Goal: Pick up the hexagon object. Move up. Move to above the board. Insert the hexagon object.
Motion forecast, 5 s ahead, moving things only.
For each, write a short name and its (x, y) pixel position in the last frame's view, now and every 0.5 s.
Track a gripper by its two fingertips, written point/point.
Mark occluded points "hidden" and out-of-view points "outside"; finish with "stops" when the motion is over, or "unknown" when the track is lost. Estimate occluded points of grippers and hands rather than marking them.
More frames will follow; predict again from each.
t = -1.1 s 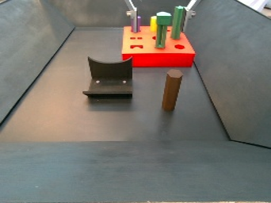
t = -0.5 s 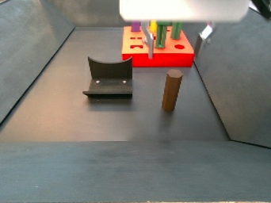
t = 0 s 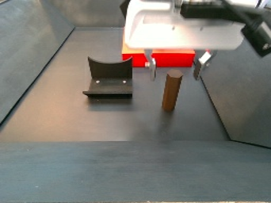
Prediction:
brown hexagonal peg: (172, 90) (171, 90) (170, 91) (171, 90) (173, 81) (187, 62) (202, 38) (197, 13) (177, 0) hidden hidden
gripper: (155, 79)/(193, 79) (153, 86)/(188, 86) (163, 87)/(179, 86) (163, 87)/(179, 86) (164, 77)/(181, 77) (173, 60)/(191, 60) (198, 31)/(218, 31) (188, 0)/(208, 0) outside outside outside

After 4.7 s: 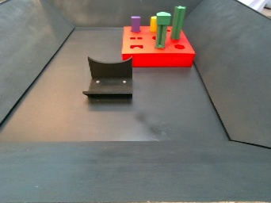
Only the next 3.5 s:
brown hexagonal peg: hidden hidden hidden (181, 3) (180, 17) (183, 30) (178, 35) (175, 38)
red shape board with pegs: (158, 47) (158, 47) (158, 47) (158, 47) (158, 47) (157, 47) (154, 47) (152, 47)
gripper: outside outside outside outside (175, 12)/(187, 11) (178, 24)/(190, 23) (174, 29)/(186, 28) (170, 36)/(181, 35)

